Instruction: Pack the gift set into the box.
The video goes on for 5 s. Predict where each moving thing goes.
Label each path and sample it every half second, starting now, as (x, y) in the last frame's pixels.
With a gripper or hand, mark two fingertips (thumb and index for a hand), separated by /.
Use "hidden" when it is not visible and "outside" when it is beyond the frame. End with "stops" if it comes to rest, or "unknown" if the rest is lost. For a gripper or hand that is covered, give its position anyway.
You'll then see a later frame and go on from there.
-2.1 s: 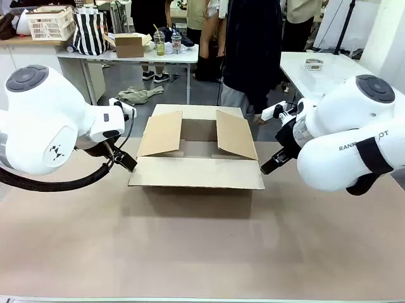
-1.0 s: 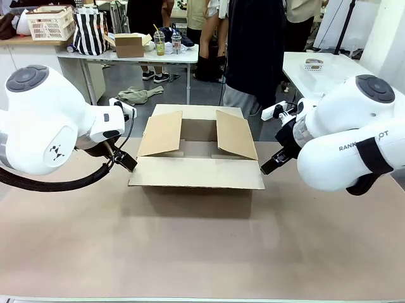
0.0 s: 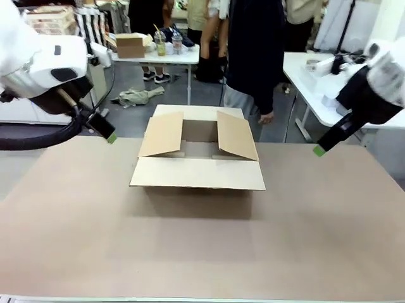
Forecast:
hand on the left: (272, 119)/(266, 124) (272, 118)/(265, 124) (270, 117)/(264, 123) (287, 105)/(284, 112) (335, 80)/(339, 87) (350, 84)/(354, 91) (359, 84)/(363, 90) (372, 45)/(377, 50) (355, 57)/(359, 62) (346, 72)/(348, 77) (343, 72)/(347, 77)
robot's left gripper: (111, 139)/(85, 122) (113, 130)/(86, 112) (120, 115)/(105, 115) (65, 72)/(68, 98) (70, 76)/(71, 102) (73, 76)/(72, 102) (156, 72)/(134, 91) (196, 111)/(166, 112) (192, 124)/(163, 123) (178, 130)/(150, 125) (191, 129)/(165, 122)
robot's right gripper: (339, 135)/(317, 151) (337, 136)/(314, 151) (308, 134)/(300, 124) (311, 105)/(334, 63) stops

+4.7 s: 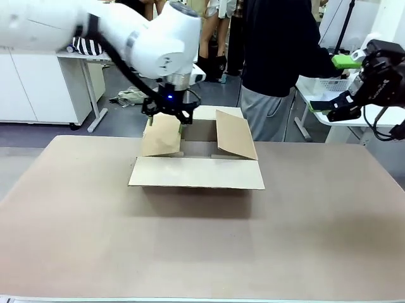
hand on the left: (347, 73)/(348, 78) (340, 71)/(346, 76) (340, 82)/(343, 88) (342, 86)/(345, 93) (338, 56)/(341, 60) (331, 54)/(331, 59) (328, 68)/(327, 75) (328, 72)/(327, 79) (345, 64)/(347, 70) (360, 60)/(363, 66) (367, 61)/(367, 69)
robot's left gripper: (179, 130)/(152, 124) (192, 128)/(166, 122) (184, 135)/(159, 127) (178, 130)/(152, 121) (172, 122)/(146, 113) (154, 116)/(126, 108) (142, 114)/(112, 112) (124, 112)/(94, 116) (124, 126)/(99, 135) stops
robot's right gripper: (312, 106)/(334, 64) (312, 106)/(334, 64) (312, 106)/(334, 64) (312, 106)/(334, 64) (312, 106)/(334, 64) (312, 106)/(334, 64) (312, 106)/(334, 64) (312, 106)/(334, 64) (312, 106)/(334, 64) (313, 106)/(334, 64) (289, 114)/(299, 76)

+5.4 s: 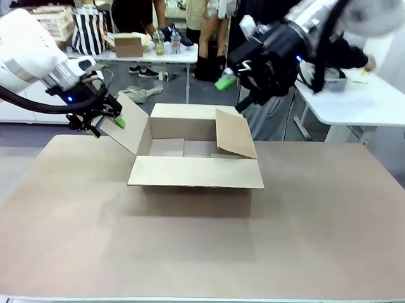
hand on the left: (373, 62)/(370, 71) (360, 62)/(358, 71) (348, 62)/(345, 70) (353, 68)/(348, 76) (363, 75)/(356, 81) outside outside outside outside outside outside
robot's right gripper: (239, 113)/(220, 91) (248, 112)/(221, 109) (250, 117)/(221, 115) (236, 124)/(207, 124) (229, 130)/(203, 133) (244, 129)/(218, 136) (269, 117)/(241, 123) (287, 128)/(256, 129) (299, 143)/(269, 135) (298, 148)/(271, 137) (298, 148)/(271, 137)

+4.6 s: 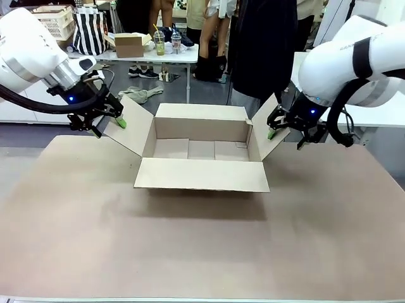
white plastic basket with gift set: hidden hidden hidden hidden hidden hidden hidden (251, 81) (223, 76) (213, 96) (208, 121)
hand on the left: outside outside outside outside outside outside outside (226, 77)/(223, 83) (187, 68)/(184, 75) (175, 87)/(171, 94) (170, 112)/(163, 121)
hand on the right: outside outside outside outside outside outside outside (271, 71)/(276, 73) (253, 65)/(260, 70) (247, 85)/(254, 91) (243, 110)/(252, 119)

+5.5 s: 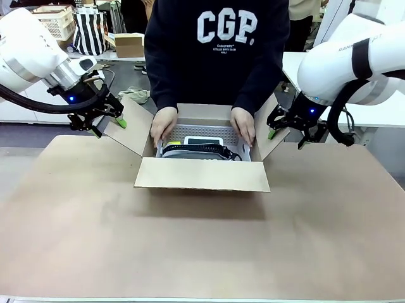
hand on the left: (164, 138)/(156, 147) outside outside outside outside outside outside outside outside (149, 128)/(141, 136) (162, 122)/(154, 128)
hand on the right: (240, 136)/(249, 146) outside outside outside outside outside outside (258, 137)/(261, 142) (258, 136)/(261, 142) (265, 134)/(267, 140) (244, 127)/(248, 132)
robot's left gripper: (124, 126)/(101, 135) (124, 126)/(101, 135) (124, 126)/(101, 135) (124, 126)/(101, 135) (124, 126)/(101, 135) (124, 126)/(101, 135) (118, 102)/(97, 115) (52, 48)/(62, 84) (57, 47)/(66, 83) stops
robot's right gripper: (298, 148)/(271, 137) (298, 148)/(271, 137) (298, 148)/(271, 137) (298, 148)/(271, 137) (298, 148)/(271, 137) (298, 148)/(271, 137) (300, 126)/(275, 111) (359, 105)/(364, 64) (356, 108)/(358, 68) stops

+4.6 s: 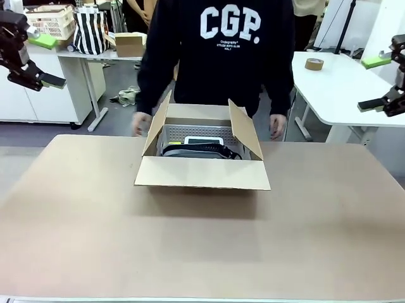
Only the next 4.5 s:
brown cardboard box: (202, 148) (202, 150) (202, 150) (202, 153) (202, 153) (203, 151) (203, 152) (202, 159) (202, 169) (202, 178)
hand on the left: (149, 128)/(141, 136) (165, 121)/(158, 126) (158, 115)/(159, 126) (168, 131)/(140, 138) (216, 172)/(206, 194) (205, 118)/(208, 126) (210, 138)/(203, 146) (206, 144)/(192, 152) (196, 140)/(179, 147) (186, 137)/(165, 142)
hand on the right: (271, 132)/(273, 139) (237, 126)/(242, 130) (249, 116)/(239, 128) (215, 121)/(218, 131) (209, 118)/(216, 131) (214, 120)/(220, 131) (213, 125)/(221, 132) (214, 130)/(226, 137) (218, 135)/(233, 144) (222, 139)/(240, 150)

